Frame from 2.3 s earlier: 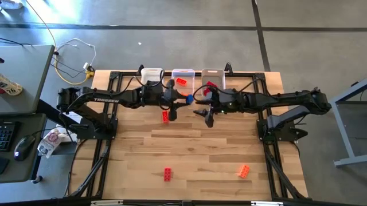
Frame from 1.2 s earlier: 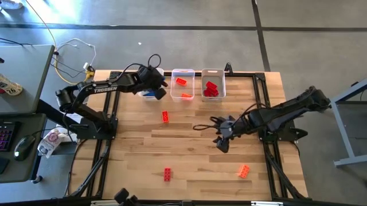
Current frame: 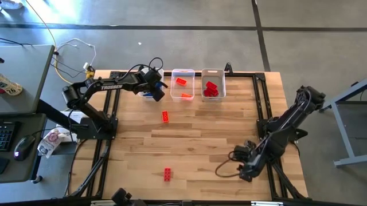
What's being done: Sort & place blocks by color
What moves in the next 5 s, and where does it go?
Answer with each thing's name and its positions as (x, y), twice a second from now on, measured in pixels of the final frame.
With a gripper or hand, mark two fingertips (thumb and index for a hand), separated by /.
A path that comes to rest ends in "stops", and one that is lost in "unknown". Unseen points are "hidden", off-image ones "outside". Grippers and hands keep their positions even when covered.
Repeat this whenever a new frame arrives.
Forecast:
orange block: hidden hidden hidden (243, 171) (240, 170) (231, 162) (213, 139) (193, 115) (187, 92) (188, 87) (188, 88)
robot's left gripper: (152, 84)/(156, 89) (155, 86)/(160, 91) (161, 89)/(167, 93) (167, 97)/(172, 103) (168, 101)/(173, 106) (169, 103)/(173, 110) (166, 107)/(169, 115) (165, 112)/(167, 121) (166, 114)/(168, 122) (166, 119)/(168, 127) (166, 125)/(167, 134)
robot's right gripper: (237, 169)/(239, 160) (246, 177)/(244, 168) (249, 178)/(244, 170) (248, 175)/(242, 168) (247, 173)/(244, 169) (235, 164)/(233, 160) (213, 145)/(212, 140) (196, 119)/(197, 115) (187, 96)/(189, 93) (186, 90)/(189, 87) (186, 93)/(189, 90)

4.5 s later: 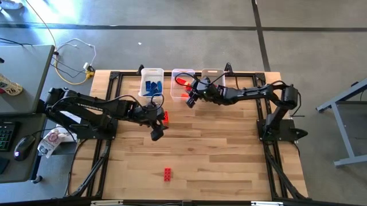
robot's left gripper: (166, 119)/(168, 127) (166, 125)/(167, 134) (166, 127)/(165, 136) (167, 126)/(165, 135) (171, 125)/(167, 134) (171, 131)/(165, 140) (167, 144)/(160, 151) (169, 159)/(160, 164) (172, 166)/(164, 170) (170, 168)/(162, 172) (170, 170)/(163, 173)
robot's right gripper: (186, 90)/(189, 87) (186, 93)/(189, 90) (186, 92)/(190, 88) (184, 90)/(189, 85) (182, 89)/(186, 83) (177, 103)/(181, 97) (176, 118)/(180, 112) (178, 128)/(181, 120) stops

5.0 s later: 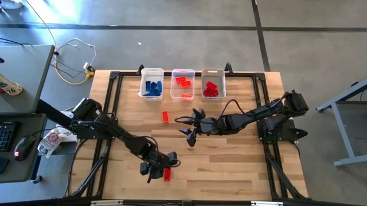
red block: (167, 175) (167, 175) (167, 175) (167, 175) (167, 175) (167, 175) (167, 175) (169, 172) (174, 162) (186, 143) (200, 117)
robot's left gripper: (170, 170)/(163, 173) (171, 171)/(163, 173) (172, 172)/(165, 174) (171, 171)/(164, 173) (171, 171)/(164, 173) (171, 171)/(163, 174) (170, 171)/(163, 174) (171, 167)/(167, 169) (174, 159)/(171, 162) (186, 140)/(184, 144) (199, 114)/(198, 119)
robot's right gripper: (179, 129)/(182, 123) (179, 129)/(182, 123) (179, 129)/(182, 123) (179, 129)/(182, 123) (179, 129)/(182, 123) (179, 129)/(182, 123) (179, 129)/(183, 123) (180, 131)/(183, 124) (182, 122)/(187, 116) (191, 99)/(198, 94) (194, 91)/(201, 86)

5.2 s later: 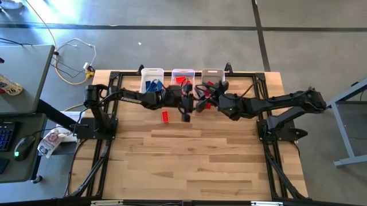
red block: (205, 105) (209, 81) (212, 70) (212, 72) (212, 74) (213, 78) (213, 81) stops
human hand: outside (177, 197)/(178, 193) (182, 183)/(184, 178) (183, 180)/(184, 174) (179, 183)/(179, 177) (168, 192)/(167, 186) (159, 200)/(157, 193) outside outside outside outside
robot's left gripper: (202, 103)/(202, 107) (204, 74)/(205, 79) (210, 70)/(211, 74) (208, 70)/(209, 74) (208, 70)/(210, 77) (199, 67)/(201, 75) (184, 72)/(187, 80) (168, 83)/(174, 89) (167, 91)/(173, 96) (161, 105)/(169, 107) (162, 107)/(171, 109)
robot's right gripper: (195, 89)/(202, 84) (197, 89)/(203, 83) (198, 89)/(205, 84) (198, 89)/(205, 84) (198, 90)/(205, 84) (199, 88)/(206, 83) (201, 87)/(207, 82) (205, 83)/(212, 78) (205, 88)/(210, 82) (204, 93)/(209, 87) (205, 96)/(210, 89)

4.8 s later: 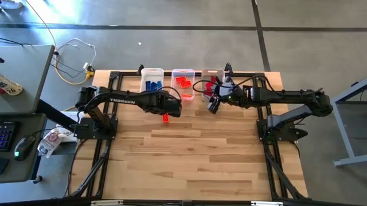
orange block: (165, 117) hidden hidden hidden hidden hidden hidden hidden (184, 87) (181, 88) (179, 90)
robot's left gripper: (162, 107)/(170, 109) (163, 110)/(171, 111) (163, 116)/(171, 116) (162, 116)/(170, 116) (162, 118)/(170, 119) (165, 117)/(169, 118) (171, 108)/(174, 110) (185, 92)/(187, 94) (183, 88)/(185, 91) (179, 86)/(182, 91) (182, 84)/(184, 90)

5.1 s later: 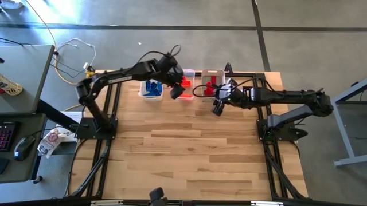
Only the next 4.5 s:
robot's left gripper: (182, 83)/(185, 90) (177, 90)/(178, 96) (162, 94)/(163, 102) (152, 106)/(151, 113) (148, 110)/(147, 118) stops
robot's right gripper: (211, 98)/(215, 91) (218, 97)/(222, 90) (221, 104)/(224, 98) (224, 105)/(227, 99) (222, 108)/(225, 102) (225, 111)/(227, 105) (231, 111)/(233, 104) stops

